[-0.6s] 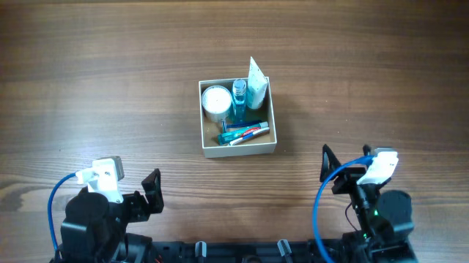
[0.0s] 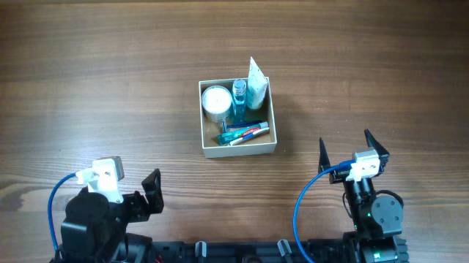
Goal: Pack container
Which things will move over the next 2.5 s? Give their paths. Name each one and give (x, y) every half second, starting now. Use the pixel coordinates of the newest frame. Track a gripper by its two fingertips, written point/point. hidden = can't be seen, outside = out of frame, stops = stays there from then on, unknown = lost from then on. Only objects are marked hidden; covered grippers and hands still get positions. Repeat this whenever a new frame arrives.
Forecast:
robot's left gripper: (116, 176)/(158, 172) (116, 176)/(158, 172) (114, 176)/(153, 168) (114, 140)/(153, 137) (120, 140)/(159, 140) (120, 140)/(159, 140)

